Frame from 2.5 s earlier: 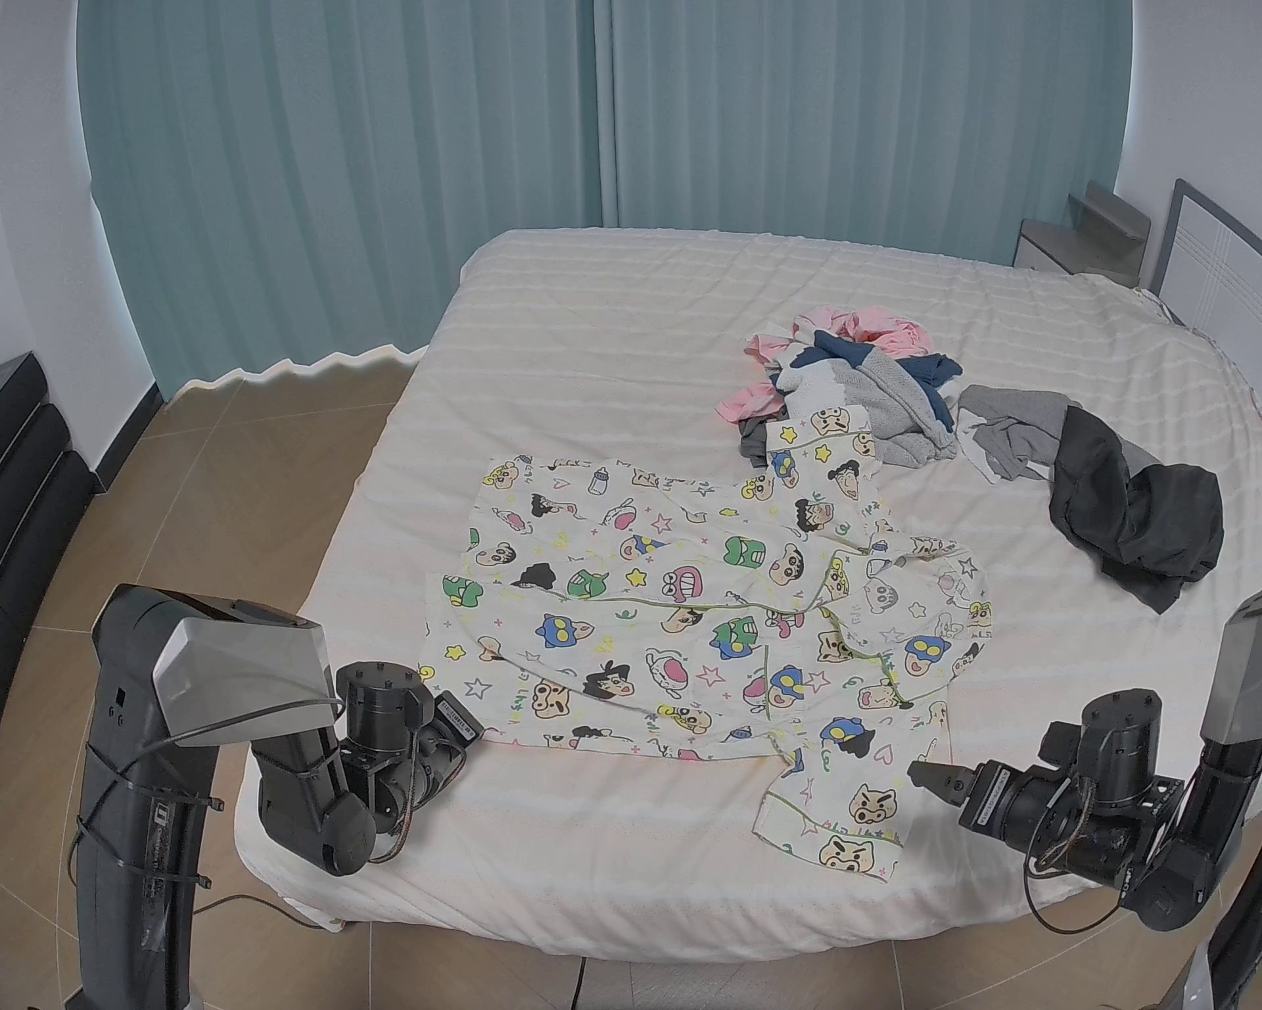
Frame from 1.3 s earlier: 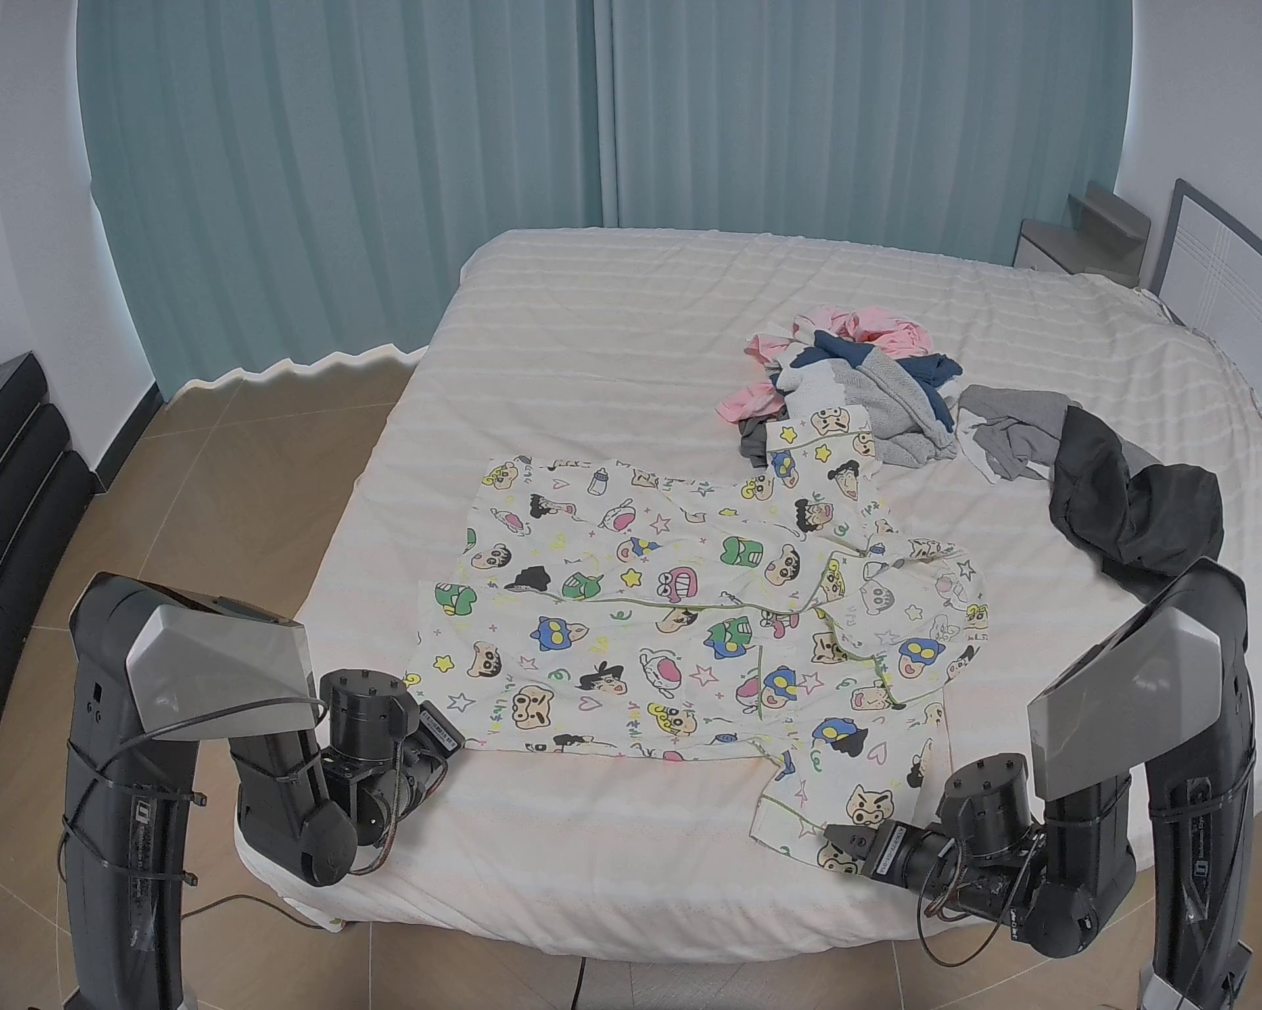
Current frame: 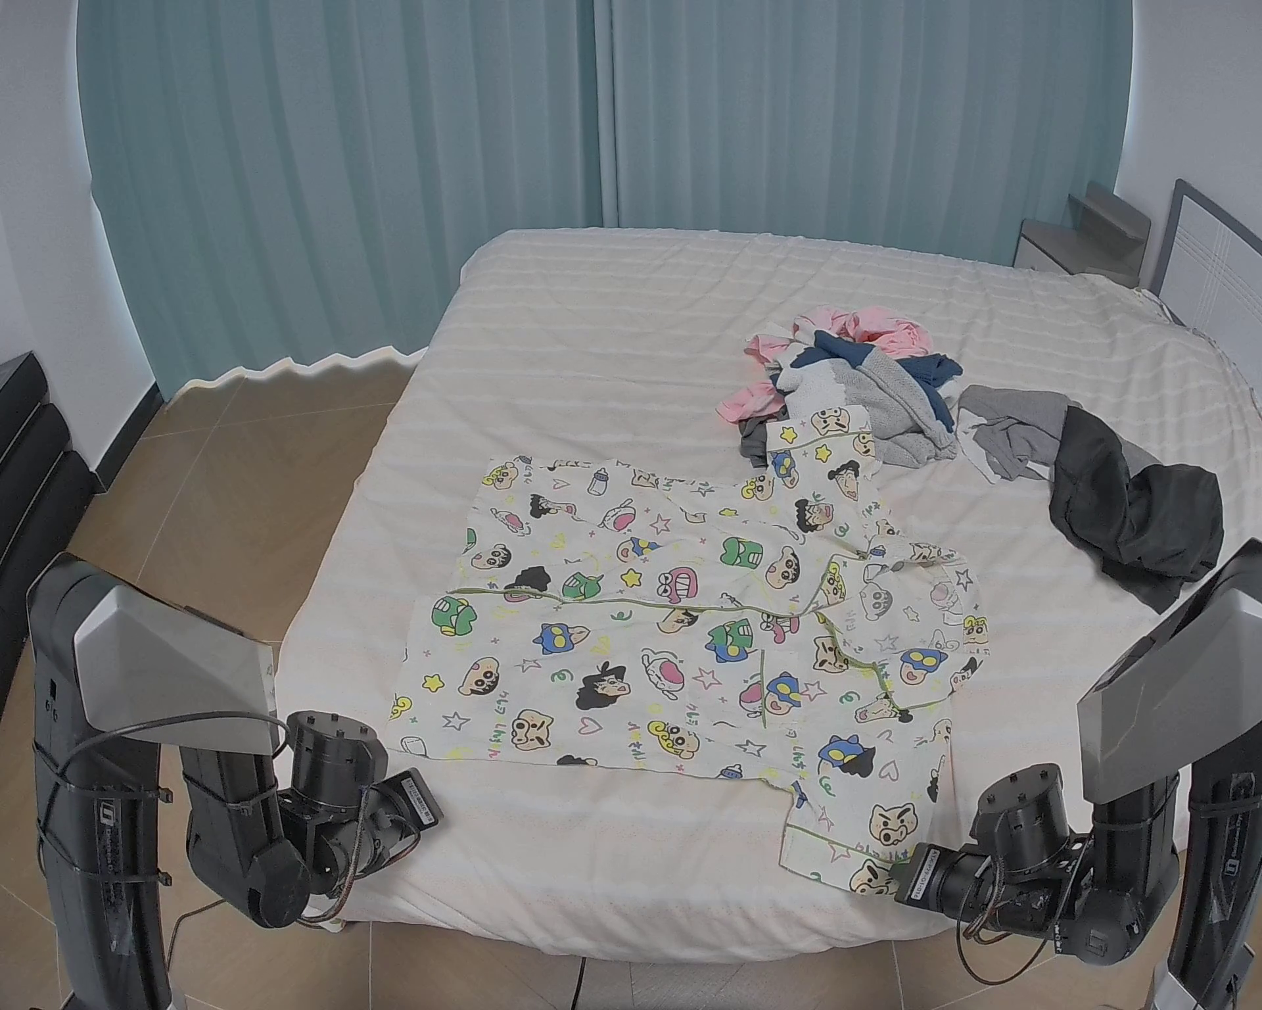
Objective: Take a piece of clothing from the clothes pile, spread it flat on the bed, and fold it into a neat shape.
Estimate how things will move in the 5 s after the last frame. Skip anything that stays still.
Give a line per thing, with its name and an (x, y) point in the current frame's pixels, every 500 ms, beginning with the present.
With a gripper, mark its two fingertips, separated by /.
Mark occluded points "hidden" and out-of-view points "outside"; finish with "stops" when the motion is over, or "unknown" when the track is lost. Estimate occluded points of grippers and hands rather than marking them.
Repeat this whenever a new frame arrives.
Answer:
white cartoon-print pajama shirt: (708, 635) (708, 635) (708, 635) (707, 636) (702, 645) (692, 665) (682, 684) (682, 692) (682, 700) (682, 682) (681, 663)
robot's left gripper: (411, 789)/(415, 788) (395, 761)/(414, 749) (394, 743)/(455, 696) (420, 727)/(431, 718) (404, 747)/(407, 745) (386, 808)/(390, 807) (386, 854)/(390, 852) (381, 877)/(384, 876) (386, 806)/(389, 805) (402, 702)/(405, 701) (414, 644)/(417, 642)
robot's right gripper: (894, 862)/(898, 863) (898, 856)/(901, 857) (897, 852)/(901, 853) (892, 853)/(896, 854) (900, 856)/(903, 857) (912, 872)/(915, 873) (918, 892)/(922, 893) (927, 910)/(931, 910) (941, 869)/(945, 870) (933, 758)/(937, 760) (917, 684)/(919, 687)

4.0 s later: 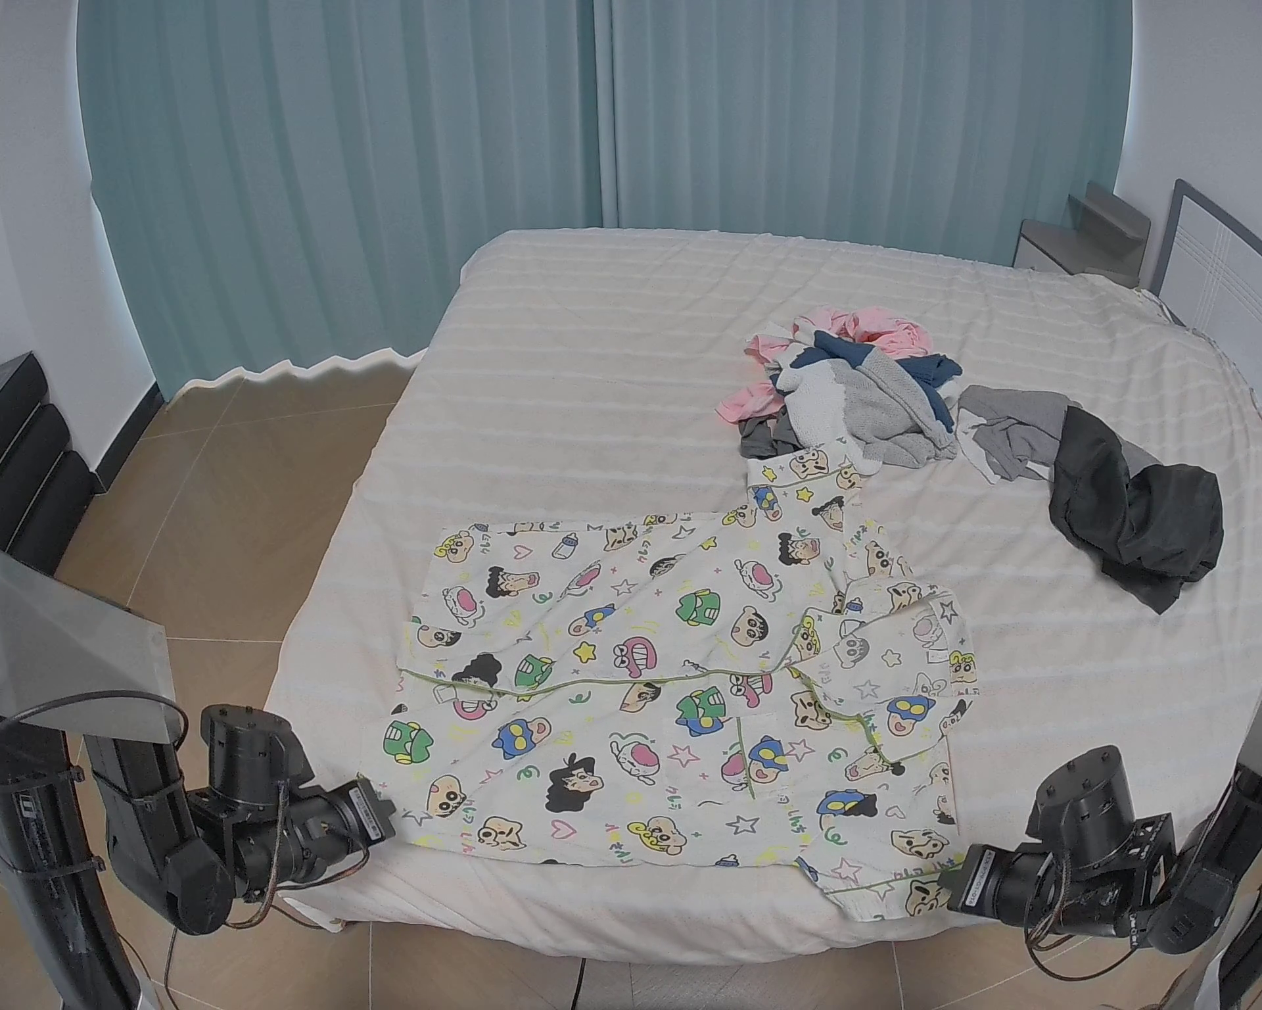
white cartoon-print pajama shirt: (682, 700) (682, 682) (681, 663) (680, 645) (680, 641) (680, 637) stops
robot's left gripper: (386, 806)/(389, 805) (402, 702)/(405, 701) (414, 644)/(417, 642) (426, 631)/(428, 628) (389, 611)/(441, 553) (383, 638)/(434, 583) (403, 681)/(459, 625) (408, 671)/(460, 610) (432, 685)/(487, 627) (426, 663)/(488, 608) (438, 691)/(497, 637)
robot's right gripper: (941, 869)/(945, 870) (933, 758)/(937, 760) (917, 684)/(919, 687) (904, 642)/(907, 645) (907, 623)/(910, 626) (915, 604)/(917, 607) (930, 590)/(933, 593) (950, 587)/(953, 590) (951, 592)/(954, 595) stops

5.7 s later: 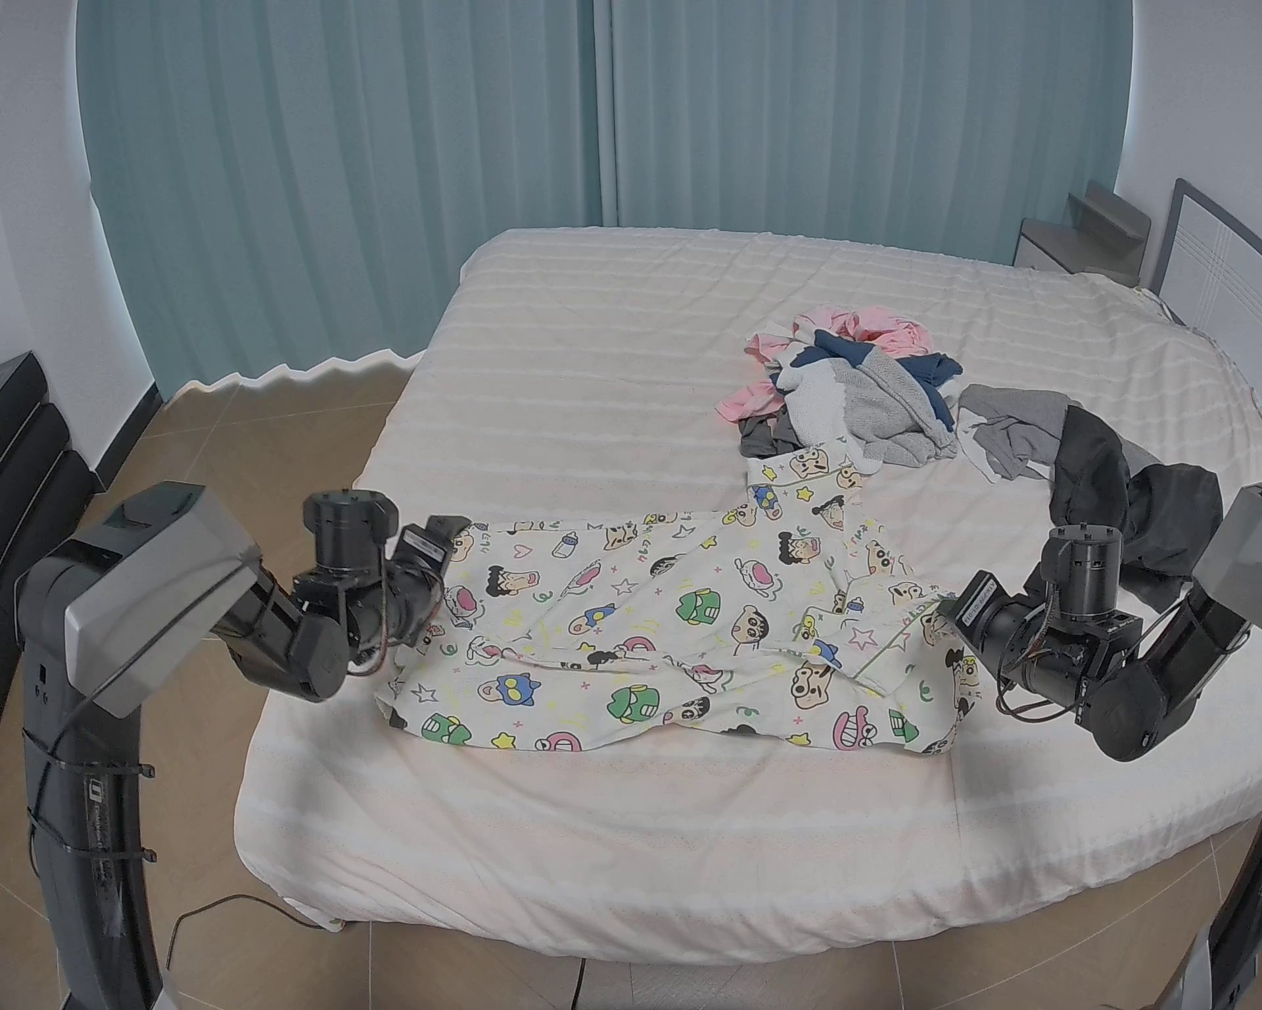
robot's left gripper: (429, 597)/(456, 519) (396, 615)/(435, 547) (388, 638)/(450, 614) (403, 661)/(470, 656) (429, 667)/(460, 666) (422, 668)/(425, 667) (397, 666)/(400, 666) (372, 671)/(375, 671) (369, 669)/(371, 669) (376, 674)/(378, 674) (368, 678)/(398, 671)
robot's right gripper: (941, 598)/(944, 601) (943, 603)/(946, 606) (946, 610)/(948, 613) (948, 617)/(951, 620) (947, 617)/(950, 620) (949, 616)/(952, 619) (951, 617)/(953, 619) (946, 613)/(948, 616) (937, 616)/(939, 619) (913, 613)/(916, 616) (879, 604)/(922, 648)

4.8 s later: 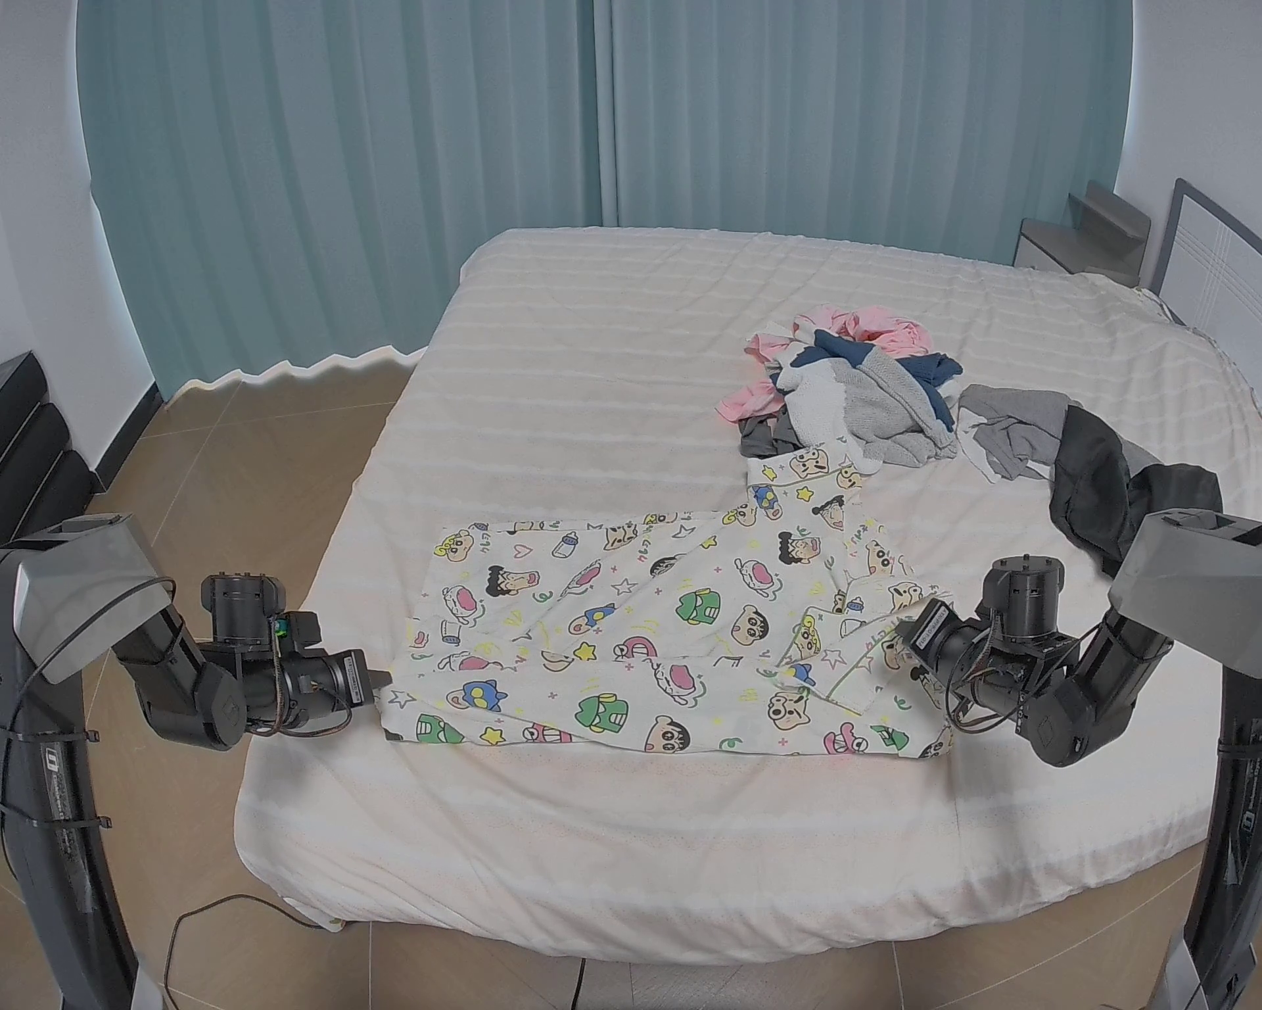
robot's left gripper: (380, 674)/(382, 673) (346, 656)/(402, 628) (307, 629)/(340, 562) (319, 679)/(332, 597) (326, 701)/(342, 628) (330, 714)/(348, 641) stops
robot's right gripper: (900, 618)/(908, 627) (897, 578)/(941, 636) (896, 575)/(929, 653) (862, 608)/(897, 682) (852, 631)/(889, 701) (862, 656)/(868, 668) (879, 649)/(880, 652) (892, 638)/(894, 642) (896, 620)/(898, 623) (905, 644)/(908, 647) (901, 668)/(903, 672)

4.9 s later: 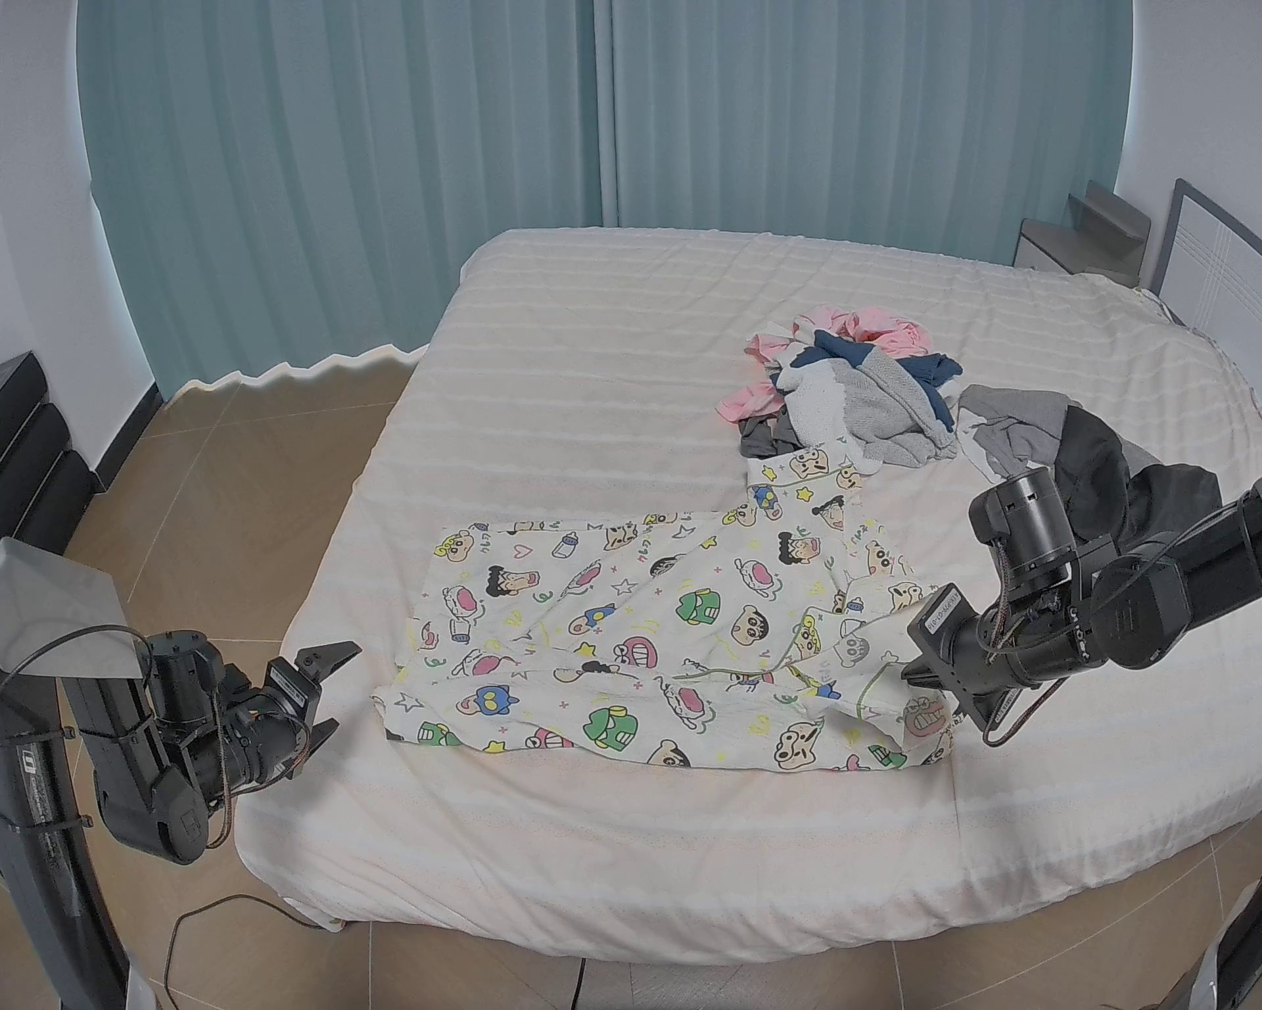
robot's left gripper: (330, 718)/(349, 647) (330, 720)/(350, 650) (330, 727)/(354, 659) (332, 729)/(356, 662) (333, 727)/(357, 660) (337, 733)/(361, 667) stops
robot's right gripper: (904, 663)/(906, 666) (883, 699)/(885, 703) (843, 672)/(901, 746) (896, 635)/(955, 702) (892, 652)/(951, 704) (897, 662)/(948, 709) (929, 687)/(932, 689) (944, 722)/(947, 724) (921, 720)/(965, 761) (873, 699)/(941, 731) (775, 733)/(869, 700)

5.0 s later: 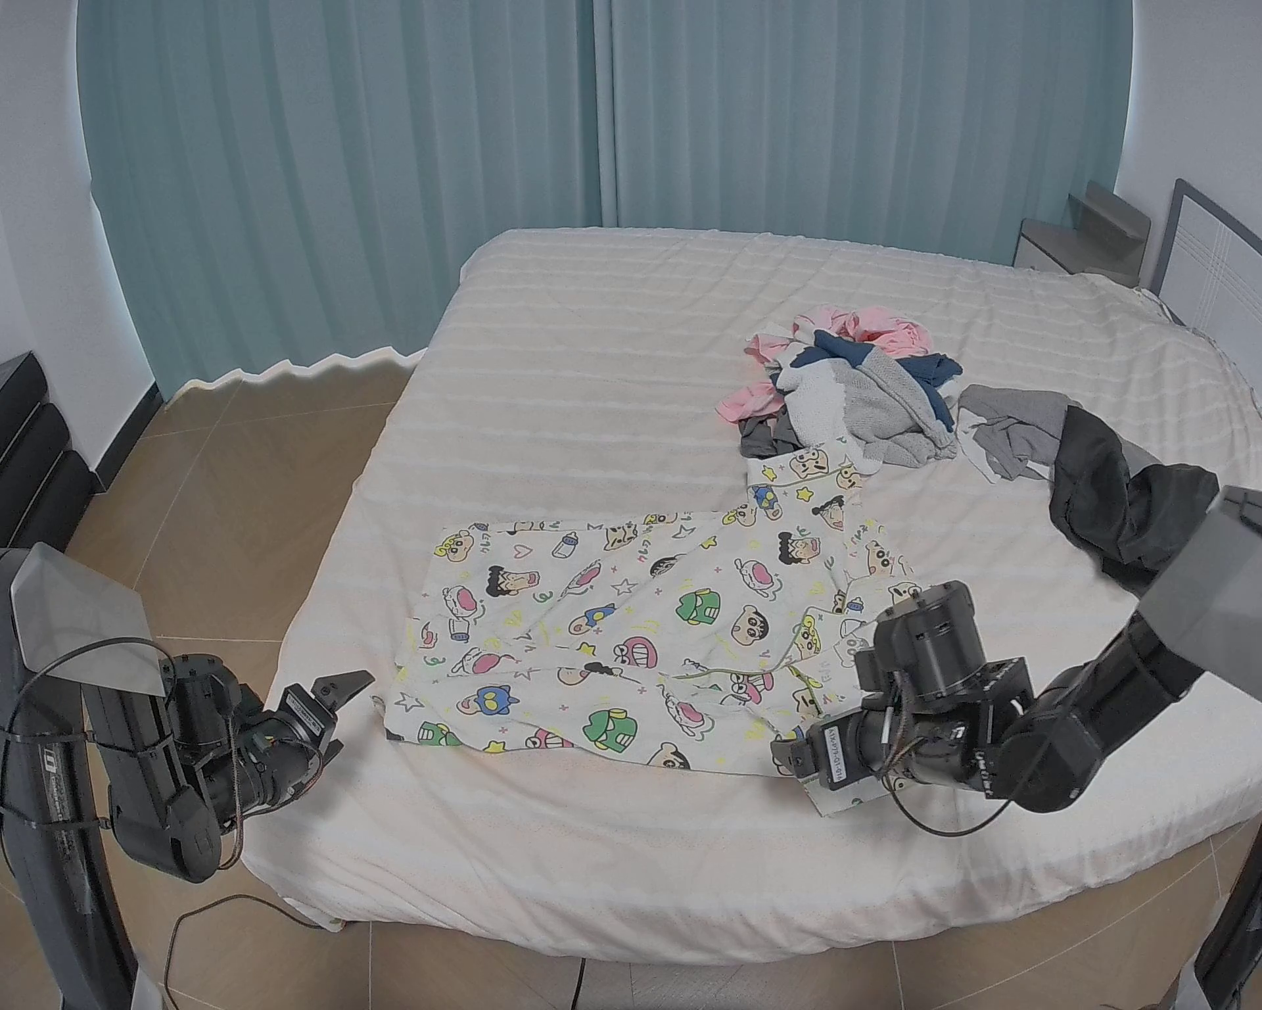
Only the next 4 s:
white cartoon-print pajama shirt: (686, 645) (686, 644) (686, 640) (686, 635) (686, 635) (687, 646) (689, 702) (690, 740) (690, 744)
robot's left gripper: (335, 739)/(363, 675) (335, 743)/(364, 681) (335, 744)/(364, 682) (335, 745)/(364, 683) (335, 745)/(365, 684) (331, 738)/(362, 677) (332, 737)/(364, 677) (328, 714)/(361, 654) (354, 665)/(412, 629)
robot's right gripper: (775, 733)/(869, 700) (765, 722)/(855, 682) (804, 676)/(810, 673) (793, 641)/(797, 639) (746, 632)/(818, 609) (824, 612)/(913, 614) (929, 610)/(1006, 635) (924, 612)/(999, 640) (900, 621)/(978, 648)

